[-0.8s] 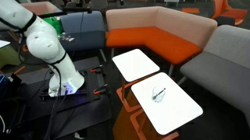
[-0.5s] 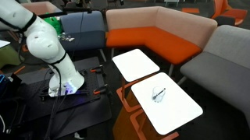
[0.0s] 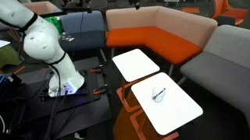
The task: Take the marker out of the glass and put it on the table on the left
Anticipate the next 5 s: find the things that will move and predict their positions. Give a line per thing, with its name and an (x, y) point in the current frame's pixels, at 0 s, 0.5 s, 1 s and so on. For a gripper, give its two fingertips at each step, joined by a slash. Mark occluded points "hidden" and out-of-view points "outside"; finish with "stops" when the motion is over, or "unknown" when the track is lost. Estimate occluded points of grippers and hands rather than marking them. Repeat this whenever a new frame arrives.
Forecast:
black and white marker: (159, 94) (159, 94) (159, 94) (159, 94) (159, 94) (159, 94) (159, 94) (159, 94) (160, 93) (161, 92) (162, 88)
gripper: (139, 9)/(133, 5) (156, 40)/(151, 32) (161, 57)/(157, 48) (160, 65)/(157, 57) (164, 84)/(159, 75) (165, 90)/(161, 83) (163, 93)/(161, 87) (162, 94)/(159, 89) (163, 95)/(160, 90) (164, 94)/(163, 92) (165, 94)/(164, 92)

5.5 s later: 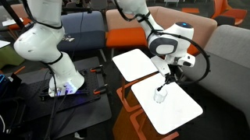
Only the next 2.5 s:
black and white marker: (164, 84) (162, 70) (160, 67) (153, 67) (144, 69) (139, 71)
gripper: (168, 84)/(167, 83) (166, 69)/(165, 68) (163, 68)/(162, 67) (156, 67)/(156, 65) (145, 71)/(144, 70) (141, 70)/(140, 68)

